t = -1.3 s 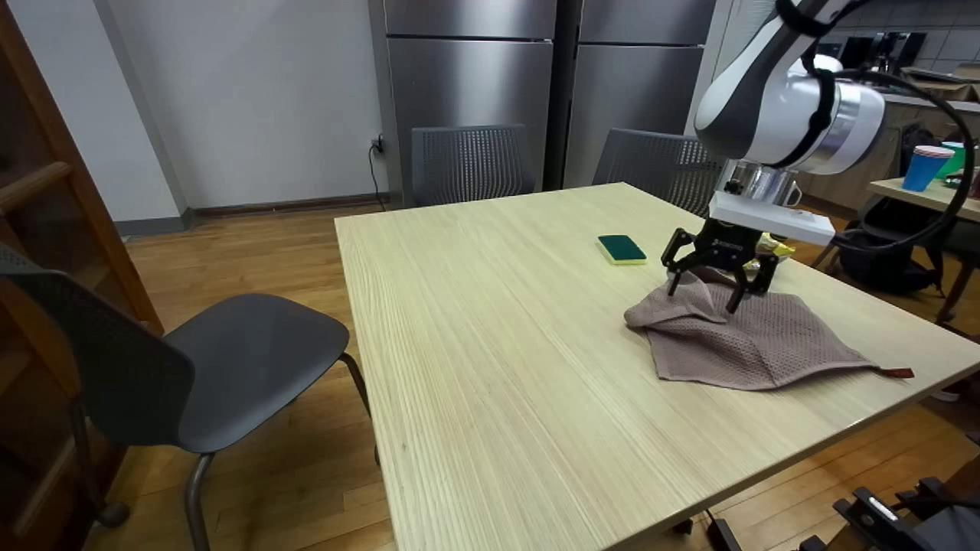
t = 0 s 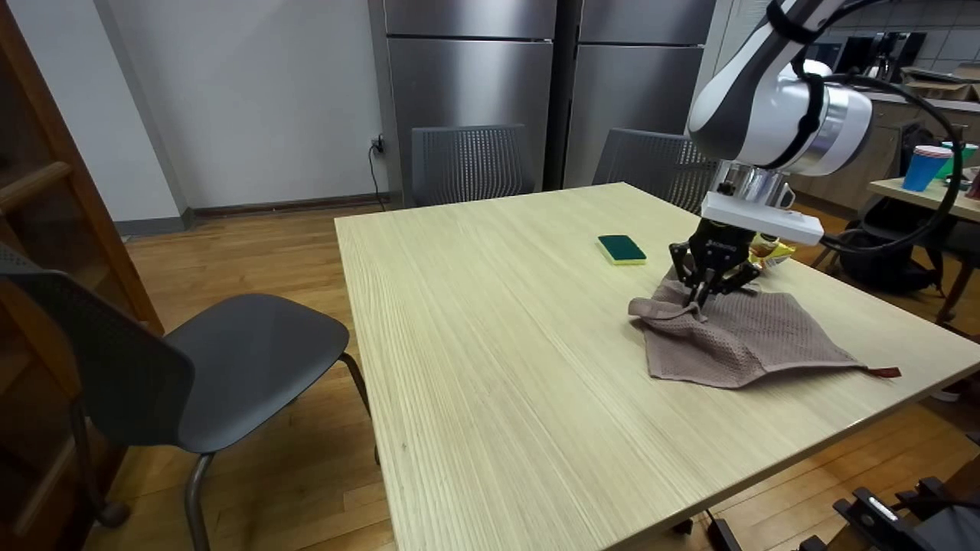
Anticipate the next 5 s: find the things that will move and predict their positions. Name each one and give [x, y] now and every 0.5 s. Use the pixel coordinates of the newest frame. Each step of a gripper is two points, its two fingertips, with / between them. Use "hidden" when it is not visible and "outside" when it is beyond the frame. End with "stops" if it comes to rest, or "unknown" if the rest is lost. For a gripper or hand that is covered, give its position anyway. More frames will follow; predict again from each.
gripper: [696, 312]/[688, 310] [707, 312]/[677, 304] [721, 308]/[667, 293] [719, 305]/[665, 291] [716, 303]/[662, 288] [700, 304]/[665, 294] [681, 299]/[678, 298] [676, 295]/[673, 295] [663, 283]/[662, 283] [651, 270]/[650, 270] [633, 267]/[631, 267]

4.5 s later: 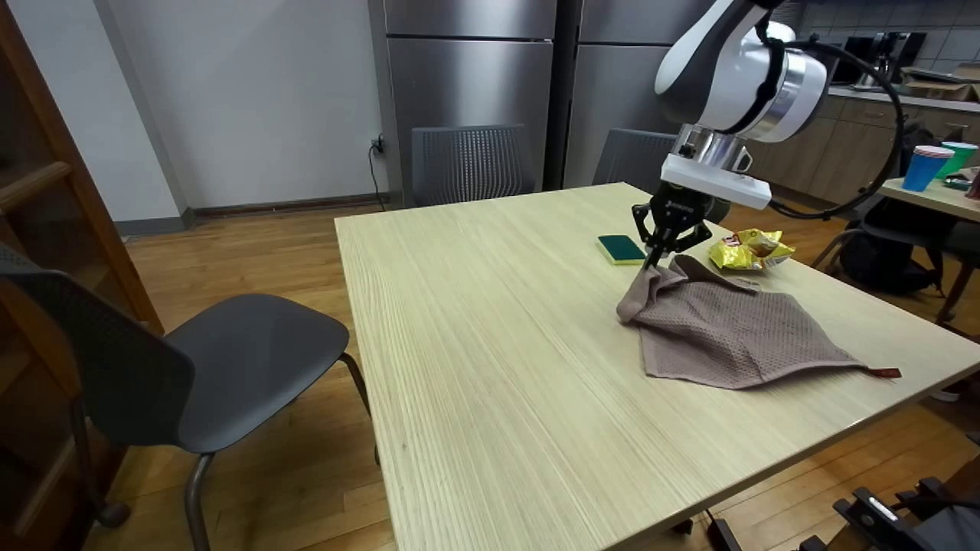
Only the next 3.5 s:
gripper: [650, 269]/[649, 269] [631, 268]/[630, 268] [617, 273]/[615, 272] [615, 277]/[612, 276] [634, 274]/[604, 264] [667, 257]/[620, 244] [708, 251]/[657, 241] [744, 257]/[691, 250]

